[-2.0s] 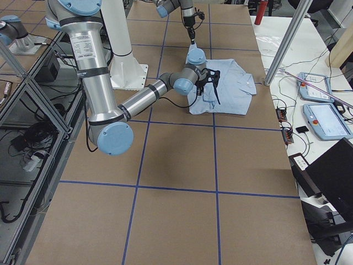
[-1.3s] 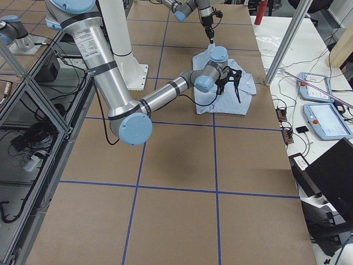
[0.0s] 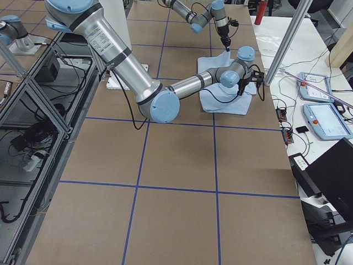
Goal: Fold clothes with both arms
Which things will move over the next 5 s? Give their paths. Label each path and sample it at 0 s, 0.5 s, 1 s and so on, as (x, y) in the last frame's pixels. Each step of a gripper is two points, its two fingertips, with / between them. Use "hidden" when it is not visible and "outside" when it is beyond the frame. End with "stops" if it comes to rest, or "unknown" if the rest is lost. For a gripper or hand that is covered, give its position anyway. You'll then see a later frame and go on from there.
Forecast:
robot's right gripper: (241, 95)/(241, 95) (242, 98)/(242, 98) (243, 101)/(243, 101) (243, 102)/(243, 102) (241, 102)/(240, 106) (233, 99)/(231, 111) (217, 102)/(216, 114) (208, 104)/(206, 116) (209, 106)/(208, 115) (209, 109)/(209, 111) (206, 108)/(206, 108)

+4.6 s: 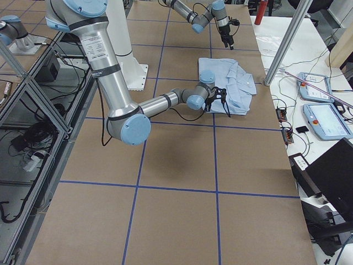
light blue shirt: (226, 87) (222, 88) (209, 92) (190, 96) (171, 101) (167, 102) (167, 102) (167, 102) (168, 101) stops
robot's left gripper: (227, 48)/(232, 50) (227, 47)/(232, 49) (224, 44)/(229, 46) (221, 42)/(226, 43) (218, 41)/(223, 42) (208, 48)/(212, 49) (188, 61)/(192, 63) (183, 70)/(187, 73) (182, 72)/(185, 75) (183, 74)/(184, 74) (189, 70)/(189, 70)
robot's right gripper: (209, 109)/(209, 110) (203, 107)/(203, 107) (175, 106)/(175, 106) (137, 95)/(137, 95) (123, 91)/(123, 94) (146, 81)/(147, 94) (167, 77)/(167, 91) (170, 77)/(170, 91) (170, 77)/(170, 91) stops

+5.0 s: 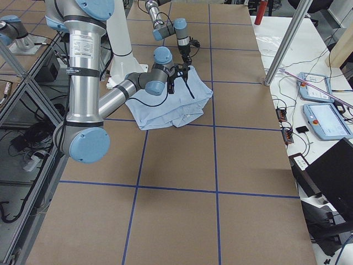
light blue shirt: (170, 99) (184, 92) (199, 84) stops
robot's left gripper: (190, 70)/(190, 70) (209, 61)/(209, 61) (230, 65)/(230, 65) (236, 65)/(237, 65) (235, 55)/(239, 57) (226, 47)/(229, 49) (224, 45)/(227, 47) (223, 47)/(226, 49) (221, 48)/(224, 51) (216, 51)/(219, 53) (191, 57)/(194, 58)
robot's right gripper: (173, 78)/(173, 92) (176, 77)/(176, 91) (178, 77)/(178, 91) (179, 78)/(179, 92) (182, 74)/(182, 87) (183, 73)/(184, 83) (182, 80)/(184, 89) (181, 87)/(184, 95) (185, 98)/(189, 106) (185, 94)/(189, 103) (181, 82)/(184, 92)

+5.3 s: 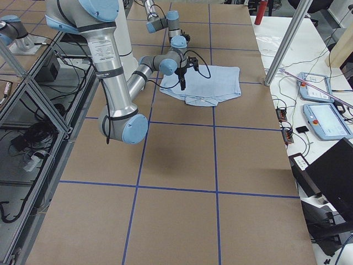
robot's left gripper: (176, 61)/(180, 64) (168, 64)/(172, 68) (167, 63)/(171, 67) (167, 64)/(170, 68) (165, 65)/(168, 69) (165, 66)/(167, 69) (165, 66)/(167, 69) (165, 66)/(167, 69) (165, 66)/(167, 68) (166, 65)/(166, 65) (166, 64)/(166, 64)

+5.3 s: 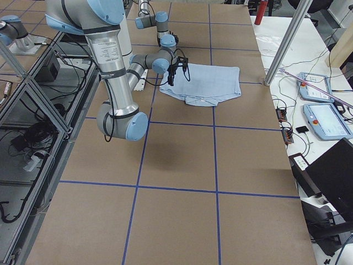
robot's right gripper: (175, 75)/(172, 86) (171, 77)/(164, 86) (169, 80)/(161, 87) (165, 83)/(157, 90) (165, 84)/(157, 91) (166, 84)/(158, 91) (166, 84)/(158, 91) stops

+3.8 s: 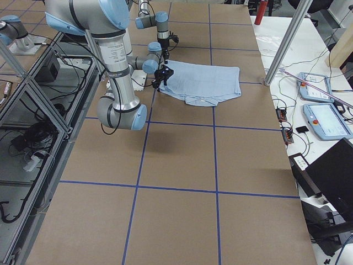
light blue shirt: (201, 83) (201, 83) (201, 83) (201, 83) (201, 82) (201, 82) (198, 81) (193, 80) (187, 80) (188, 79) (191, 79)
robot's left gripper: (166, 64)/(166, 64) (166, 64)/(166, 65) (166, 65)/(166, 65) (166, 65)/(167, 65) (166, 65)/(167, 65) (166, 64)/(166, 64) (163, 57)/(163, 58) (154, 50)/(154, 50) (153, 47)/(153, 47) (171, 46)/(171, 46) (187, 47)/(187, 47)
robot's right gripper: (165, 86)/(159, 91) (165, 86)/(159, 91) (165, 86)/(160, 91) (164, 87)/(161, 89) (163, 87)/(163, 87) (164, 79)/(164, 80) (163, 75)/(163, 76) (156, 67)/(156, 67) (158, 66)/(157, 67) (172, 67)/(172, 67) (188, 67)/(188, 67)

